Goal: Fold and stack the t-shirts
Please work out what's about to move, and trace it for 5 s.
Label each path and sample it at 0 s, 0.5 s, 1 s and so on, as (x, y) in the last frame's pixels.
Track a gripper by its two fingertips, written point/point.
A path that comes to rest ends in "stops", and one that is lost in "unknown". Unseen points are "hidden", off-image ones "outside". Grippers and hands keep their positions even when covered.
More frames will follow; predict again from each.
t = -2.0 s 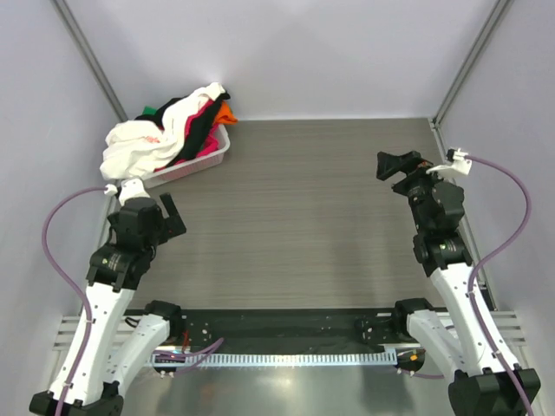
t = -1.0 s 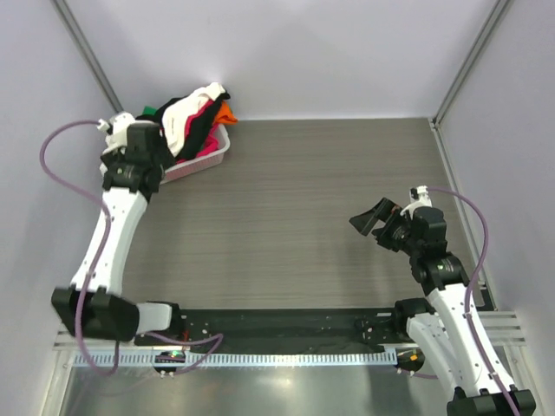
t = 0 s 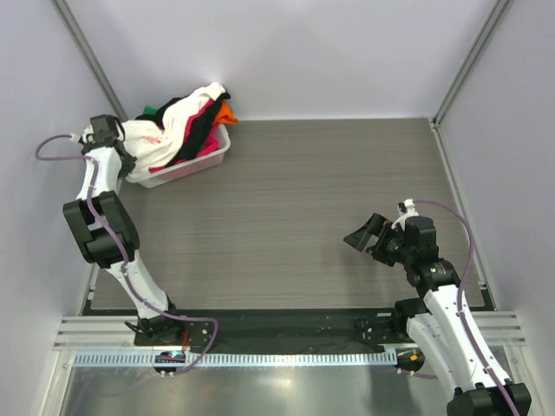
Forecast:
white Coca-Cola t-shirt: (158, 136) (161, 126) (192, 131) (239, 175) (253, 192) (250, 192) (249, 192) (256, 180) (277, 154) (303, 188) (314, 202)
robot's left gripper: (127, 174)/(129, 172) (129, 115)/(130, 115) (230, 48)/(231, 47) (328, 140)/(354, 133) (238, 185)/(269, 176) (153, 186)/(179, 165) (153, 174)/(176, 155) (161, 139)/(161, 138) (152, 107)/(156, 100) (180, 196)/(198, 170) (175, 189)/(196, 169)
robot's right gripper: (346, 238)/(366, 249) (346, 234)/(366, 244) (368, 213)/(390, 222) (391, 214)/(416, 226) (347, 236)/(368, 251) (293, 238)/(319, 242) (302, 233)/(312, 235) (319, 225)/(319, 225) (403, 160)/(403, 160) (406, 190)/(431, 211) (396, 187)/(421, 206)

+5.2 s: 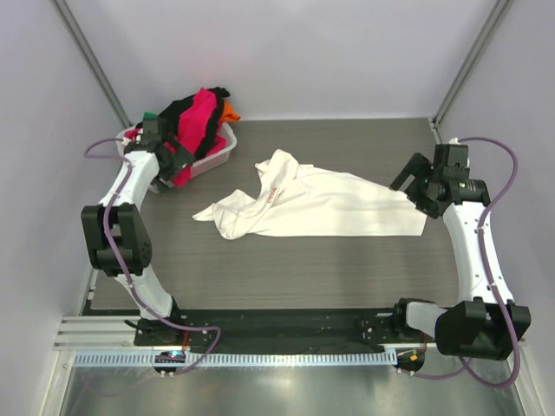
white Coca-Cola t-shirt: (314, 202) (314, 202) (314, 202) (314, 202) (314, 202) (314, 202) (314, 202) (314, 202) (314, 202) (314, 202) (310, 178)
white basket of colourful clothes: (176, 149) (182, 144) (182, 148) (175, 157) (168, 155) (158, 145) (153, 139) stops
robot's left gripper: (169, 187)/(189, 166) (166, 175)/(177, 161) (132, 175)/(139, 164) (141, 171)/(162, 151) (194, 186)/(214, 178) (201, 155)/(220, 146) (172, 133)/(192, 114) (198, 157)/(226, 142) (236, 188)/(260, 178) (271, 177)/(274, 176) (257, 146)/(258, 146)
robot's right gripper: (393, 187)/(417, 206) (387, 191)/(412, 208) (383, 196)/(408, 212) (370, 197)/(395, 211) (370, 196)/(396, 209) (370, 199)/(396, 212) (361, 201)/(389, 213) (385, 204)/(412, 220) (411, 215)/(429, 233) (410, 221)/(411, 221) (424, 185)/(424, 185)

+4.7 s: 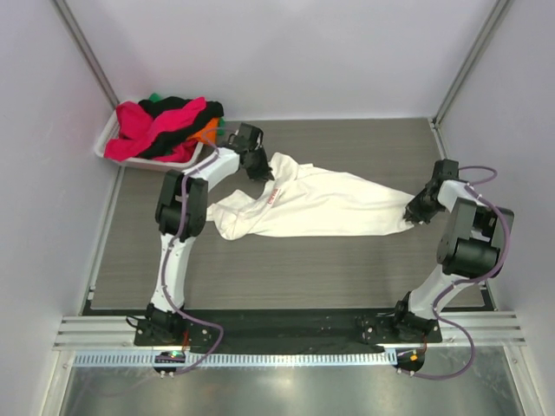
white Coca-Cola t-shirt: (313, 202) (308, 166) (299, 156) (283, 224) (282, 234) (282, 234) (282, 234) (275, 230) (271, 228) stops
robot's left gripper: (272, 178)/(272, 178) (239, 113)/(239, 113) (175, 73)/(177, 71) (205, 181)/(228, 164) (185, 219)/(211, 203) (180, 243)/(206, 227) stops
robot's right gripper: (407, 218)/(407, 218) (444, 161)/(444, 161) (484, 118)/(489, 123) (408, 167)/(432, 185) (352, 224)/(376, 237) (373, 247)/(386, 257) (374, 257)/(384, 265) (371, 234)/(371, 234) (345, 197)/(368, 205) (351, 241)/(361, 247) (353, 236)/(353, 236)

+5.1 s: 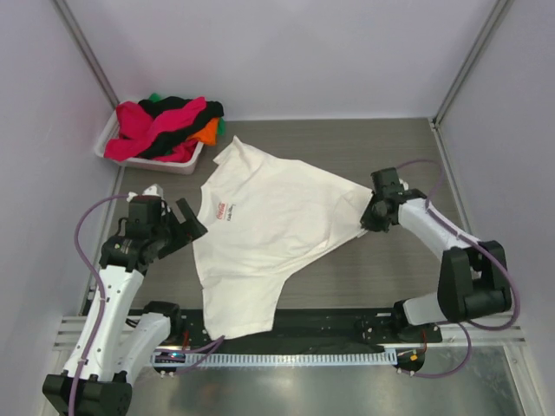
white Coca-Cola t-shirt: (271, 226) (292, 217) (297, 217) (297, 217) (297, 216) (296, 213) (311, 198) (309, 206) (306, 224) (310, 238) (314, 235)
robot's left gripper: (180, 244)/(205, 229) (185, 255)/(212, 242) (197, 264)/(223, 251) (243, 289)/(273, 285) (258, 297)/(287, 294) (276, 286)/(277, 286) (249, 202)/(249, 201) (152, 149)/(152, 149) (176, 105)/(177, 106) (222, 122)/(252, 118) (218, 173)/(249, 168)
robot's right gripper: (365, 227)/(365, 227) (380, 218)/(406, 229) (404, 249)/(419, 270) (408, 245)/(417, 260) (409, 241)/(409, 242) (403, 240)/(403, 241) (433, 173)/(434, 174) (491, 126)/(492, 127) (531, 141)/(531, 142) (415, 160)/(437, 179) (392, 183)/(416, 202)

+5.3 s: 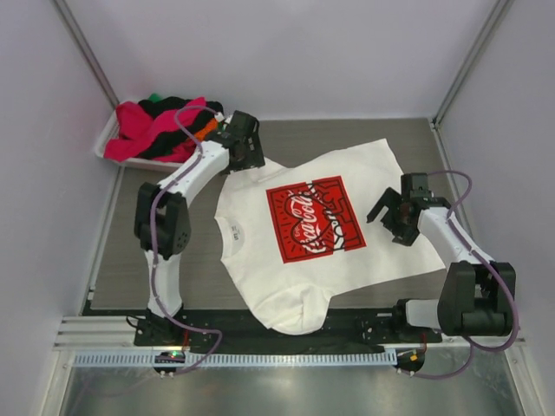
white Coca-Cola t-shirt: (317, 231) (317, 231) (317, 231) (317, 231) (316, 227) (316, 227) (310, 211) (307, 202) stops
robot's left gripper: (232, 172)/(258, 166) (245, 176)/(266, 169) (252, 171)/(263, 167) (262, 149)/(262, 148) (255, 144)/(277, 131) (240, 204)/(265, 195) (234, 204)/(259, 196) (226, 170)/(251, 161) (200, 235)/(228, 220) (216, 293)/(237, 280) (229, 286)/(241, 278)
robot's right gripper: (369, 221)/(393, 238) (367, 234)/(390, 251) (367, 233)/(390, 250) (367, 234)/(390, 251) (366, 234)/(390, 250) (367, 226)/(391, 242) (363, 225)/(386, 242) (358, 192)/(380, 208) (376, 195)/(399, 214) (378, 230)/(400, 252) (382, 232)/(404, 254)

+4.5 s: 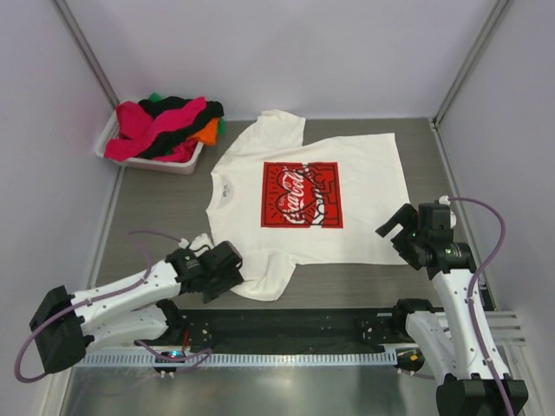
white Coca-Cola t-shirt: (307, 201) (307, 201) (307, 201) (307, 201) (307, 199) (306, 190) (306, 182) stops
robot's left gripper: (218, 293)/(238, 281) (229, 287)/(241, 279) (234, 284)/(236, 283) (236, 276)/(237, 276) (234, 264)/(234, 263) (231, 214)/(231, 214) (228, 169)/(228, 169) (216, 156)/(237, 151) (191, 206)/(219, 193) (199, 234)/(223, 216) (210, 227)/(221, 217)
robot's right gripper: (378, 231)/(400, 252) (383, 232)/(405, 254) (409, 244)/(422, 271) (408, 255)/(409, 258) (406, 256)/(406, 256) (412, 231)/(412, 231) (408, 206)/(408, 206) (399, 179)/(408, 193) (405, 201)/(420, 222) (399, 223)/(411, 240) (405, 226)/(405, 227)

